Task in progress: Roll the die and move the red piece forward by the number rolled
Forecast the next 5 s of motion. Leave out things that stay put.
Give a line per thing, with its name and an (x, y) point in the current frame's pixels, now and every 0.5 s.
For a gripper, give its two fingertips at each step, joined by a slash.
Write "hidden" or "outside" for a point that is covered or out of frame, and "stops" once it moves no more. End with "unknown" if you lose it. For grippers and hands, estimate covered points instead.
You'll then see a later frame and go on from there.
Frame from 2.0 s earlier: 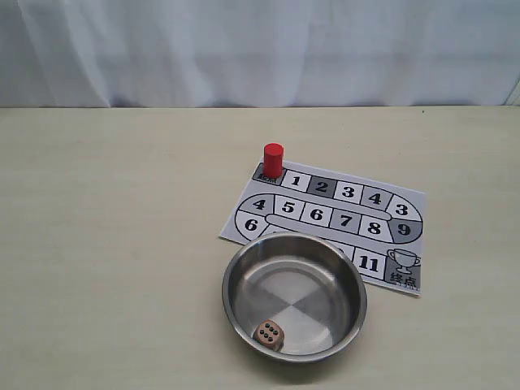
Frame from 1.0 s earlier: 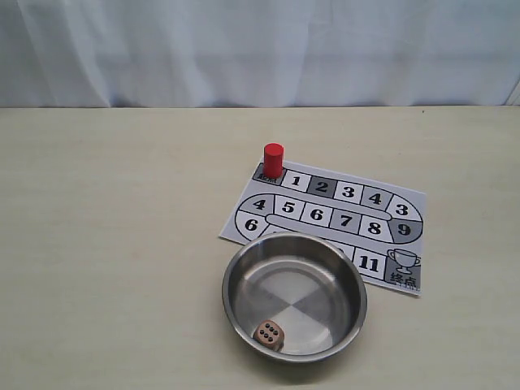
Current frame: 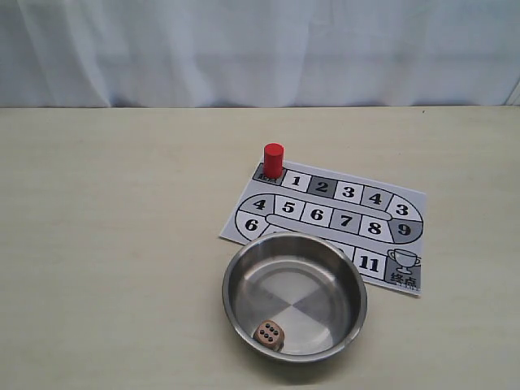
robot's right gripper: outside (359, 241)/(389, 210) (305, 274)/(335, 245) (304, 324)/(295, 277) (278, 313)/(268, 269) (282, 321)/(262, 282) (287, 339)/(267, 301) (288, 341)/(267, 303) (287, 346)/(266, 309) (275, 359)/(253, 321) (272, 354)/(255, 325)

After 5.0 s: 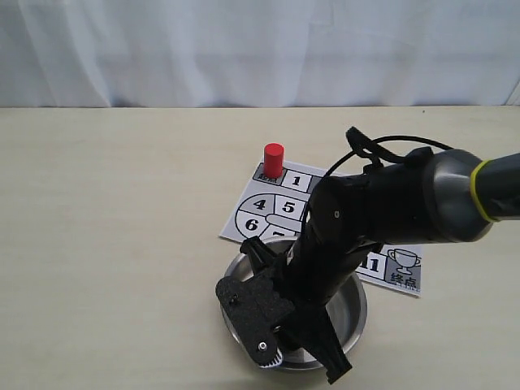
wooden die: hidden (270, 281) hidden hidden hidden (436, 188) (276, 233) stops
robot's right gripper: (272, 354)/(255, 325) (268, 312)/(259, 281) (319, 214)/(330, 190) (459, 168)/(487, 165) outside (432, 157)/(478, 166) (429, 157)/(480, 164) (429, 157)/(480, 164) (429, 164)/(468, 169) (368, 152)/(371, 151) (340, 191)/(342, 189)

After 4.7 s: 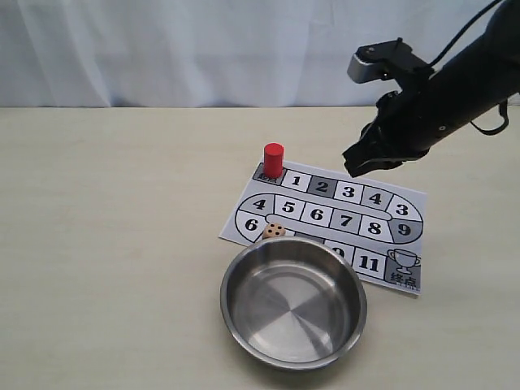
robot's right gripper: (351, 167)/(353, 166) (334, 195)/(336, 193) (293, 230)/(295, 228) (290, 250)/(292, 248) (291, 250)/(292, 249) (289, 245)/(291, 243) (288, 142)/(314, 132) (260, 138)/(292, 129) (259, 152)/(290, 143) (265, 150)/(284, 144) (266, 152)/(286, 146)

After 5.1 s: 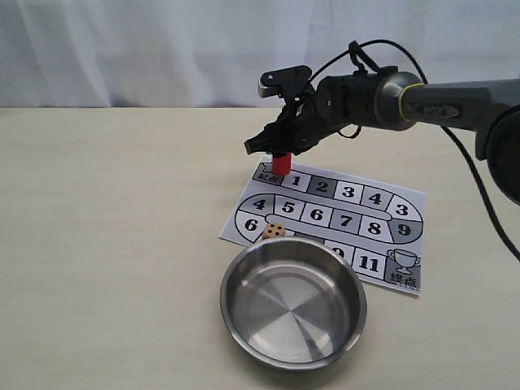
red cylinder piece: (282, 158) (290, 161) (297, 164) (311, 162) (325, 159) (338, 154) (346, 161) (350, 167) (368, 164) (378, 173) (376, 184)
robot's right gripper: (267, 148)/(287, 142) (281, 141)/(301, 134) (284, 155)/(304, 151) (292, 139)/(313, 133) (310, 150)/(331, 146) (312, 159)/(332, 153) (332, 147)/(353, 142) (332, 163)/(353, 158) (357, 143)/(379, 139) (363, 165)/(385, 161) (360, 171)/(382, 168)

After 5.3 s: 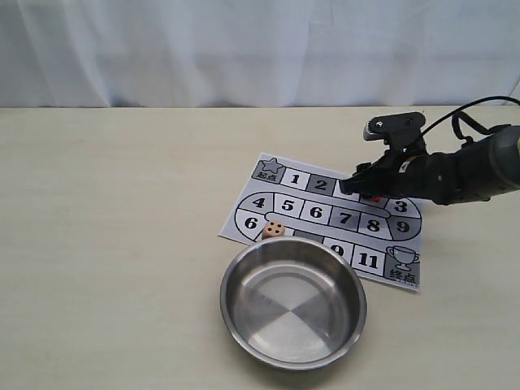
robot's right gripper: (356, 179)/(386, 174) (356, 158)/(394, 152) (388, 141)/(392, 141) (422, 180)/(425, 180) (455, 195)/(458, 194) (505, 188)/(509, 188) outside outside outside outside outside

